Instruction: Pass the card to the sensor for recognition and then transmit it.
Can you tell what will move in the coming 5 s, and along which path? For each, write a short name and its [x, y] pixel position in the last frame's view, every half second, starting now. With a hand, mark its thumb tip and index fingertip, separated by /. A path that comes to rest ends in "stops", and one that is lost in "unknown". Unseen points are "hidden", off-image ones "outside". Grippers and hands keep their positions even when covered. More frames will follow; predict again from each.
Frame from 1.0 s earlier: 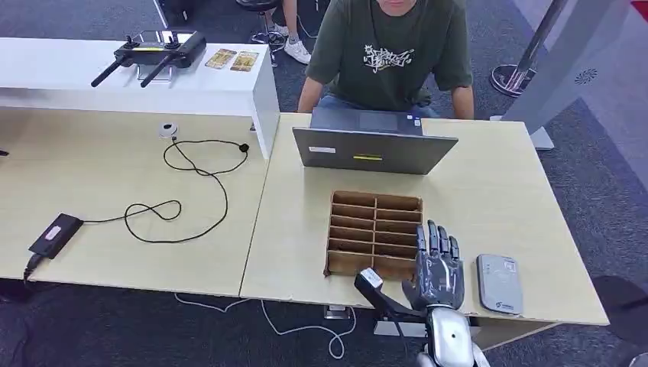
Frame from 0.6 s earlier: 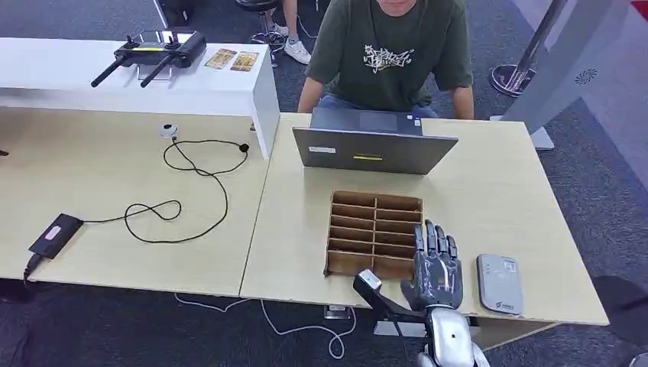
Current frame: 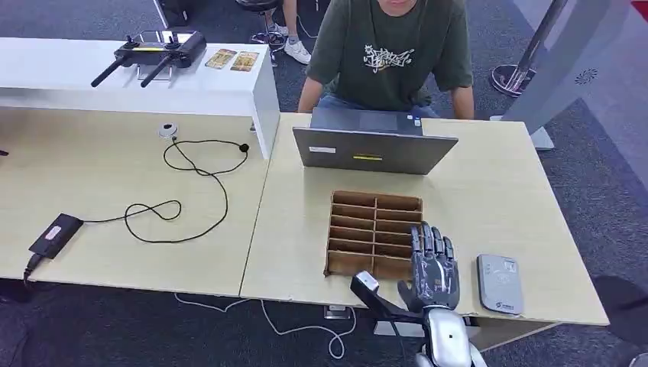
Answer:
thin gold card: [399, 262] [400, 260] [401, 260] [401, 259] [409, 252] [420, 243] [442, 223] [467, 201] [477, 172] [465, 134] [452, 95]
five-fingered robot hand: [401, 283]/[414, 228] [405, 273]/[412, 242] [408, 265]/[410, 252] [408, 264]/[410, 252] [417, 256]/[419, 244] [428, 247]/[431, 235] [454, 229]/[456, 218] [483, 210]/[485, 199] [495, 182]/[496, 171] [478, 142]/[480, 131] [461, 102]/[465, 90]
human hand: outside outside outside outside outside outside outside outside [444, 112]/[452, 115] [440, 99]/[447, 104] [437, 85]/[442, 94]

